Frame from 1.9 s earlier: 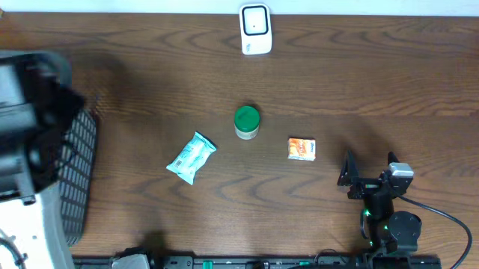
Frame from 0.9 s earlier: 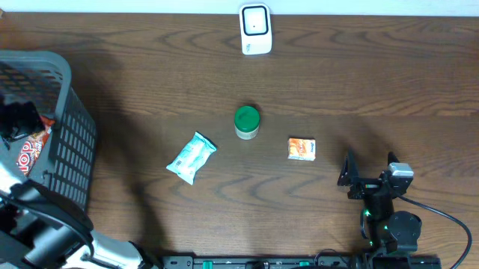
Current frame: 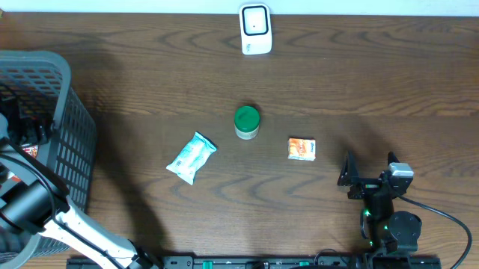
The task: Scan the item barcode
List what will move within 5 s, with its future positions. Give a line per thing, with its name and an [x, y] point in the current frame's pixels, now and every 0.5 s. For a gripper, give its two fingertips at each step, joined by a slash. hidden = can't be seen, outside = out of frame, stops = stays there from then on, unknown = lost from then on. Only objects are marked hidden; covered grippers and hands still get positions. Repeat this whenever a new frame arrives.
red candy bar: [32, 148] [30, 145] [29, 142] [27, 139] [118, 144] [210, 149] [228, 149] stops
robot's left gripper: [7, 149]/[42, 141] [30, 149]/[34, 147] [34, 147]/[35, 146] [12, 105]/[14, 103] [178, 121]/[179, 120] [227, 139]/[228, 138] [202, 112]/[229, 97] [3, 1]/outside outside outside outside
robot's right gripper: [349, 151]/[387, 152] [349, 151]/[387, 152] [349, 151]/[387, 152] [349, 151]/[387, 152] [349, 151]/[387, 152] [349, 151]/[387, 152] [349, 151]/[387, 152] [349, 151]/[387, 152] [349, 151]/[387, 152] [346, 152]/[383, 151] [312, 170]/[342, 156]

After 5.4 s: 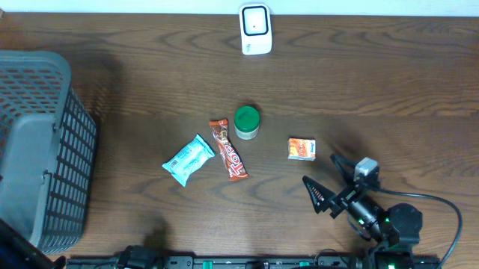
light blue wipes packet: [189, 160] [189, 160] [189, 160] [189, 160] [189, 160] [186, 160] [187, 161] [194, 158] [209, 153] [229, 132] [254, 76]
robot's left gripper: outside outside outside outside outside outside outside outside outside outside outside/[11, 266]
robot's right gripper: [306, 177]/[331, 157] [319, 142]/[348, 139] [256, 138]/[280, 128] [204, 148]/[230, 151] [189, 156]/[217, 163] [182, 149]/[203, 159] [194, 156]/[194, 156] [204, 153]/[204, 153] [222, 146]/[222, 146] [235, 144]/[235, 144] [270, 86]/[270, 86]

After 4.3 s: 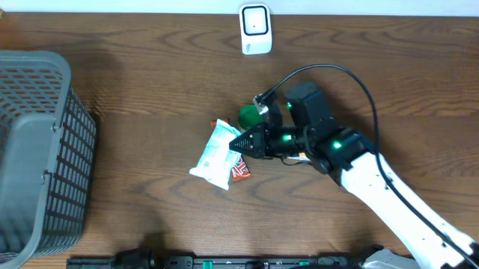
light blue wipes packet: [219, 154] [244, 98] [269, 42] [277, 10] [268, 18] [259, 25] [257, 28] [311, 19] hidden hidden hidden
robot's left gripper: outside outside outside/[30, 251] outside/[52, 241] [19, 268]/[63, 240] [23, 264]/[67, 236] [26, 262]/[68, 234] [26, 261]/[69, 233] [26, 261]/[69, 234] [30, 262]/[72, 234] [40, 265]/[82, 238]
robot's right gripper: [231, 146]/[231, 146] [249, 129]/[249, 129] [297, 29]/[297, 29] [280, 15]/[280, 15] [258, 7]/[258, 7] [251, 25]/[251, 25] [248, 37]/[248, 37] [309, 14]/[309, 14] [464, 50]/[464, 50] outside [431, 84]/[469, 99]

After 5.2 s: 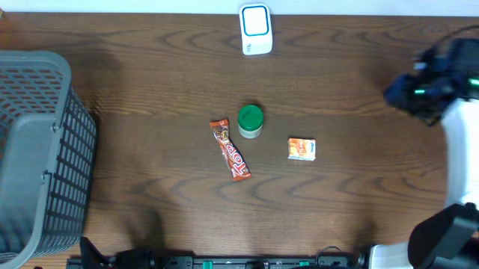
small orange packet: [302, 149] [310, 156] [319, 164] [328, 171] [340, 170] [340, 170] [340, 170] [340, 170] [326, 166] [313, 161] [302, 158]
robot's right gripper: [381, 93]/[389, 97] [295, 115]/[295, 115] [295, 136]/[295, 136] [315, 172]/[315, 172] [319, 166]/[319, 166] [352, 161]/[352, 161] [352, 160]/[352, 160] [317, 142]/[317, 142] [359, 157]/[359, 157] [340, 163]/[340, 163] [301, 140]/[301, 140]

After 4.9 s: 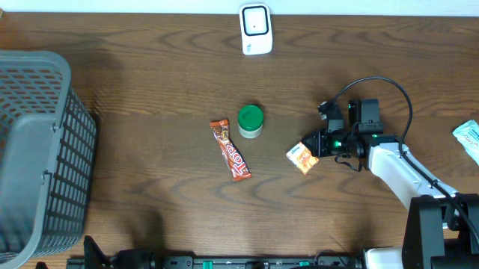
small orange packet: [302, 158] [302, 158] [302, 158] hidden [303, 158] [303, 158] [303, 158] [304, 158] [305, 158] [305, 155] [288, 169]
robot's right gripper: [304, 140]/[304, 140] [286, 138]/[304, 150] [291, 136]/[291, 136] [283, 175]/[283, 175] [321, 166]/[321, 166] [298, 149]/[334, 156] [286, 154]/[320, 154] [288, 156]/[323, 155] [293, 159]/[314, 159] [295, 156]/[314, 155] [275, 170]/[295, 173]

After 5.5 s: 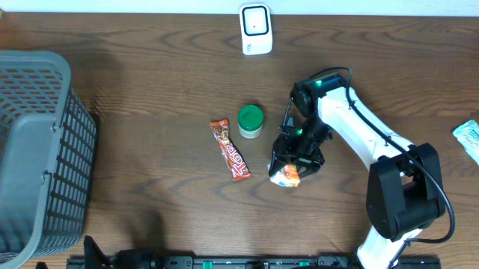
small orange packet: [285, 175] [273, 109] [266, 20] [263, 7] [257, 8] [328, 41] [399, 73] [446, 105] [449, 118] stops
robot's right gripper: [271, 174]/[290, 179] [262, 118]/[278, 122] [264, 22]/[280, 23] [253, 8]/[267, 9] [249, 10]/[265, 10] [255, 24]/[270, 23] [371, 39]/[384, 42] [449, 111]/[468, 125] [406, 50]/[435, 76] [281, 83]/[299, 115] [219, 81]/[252, 94]

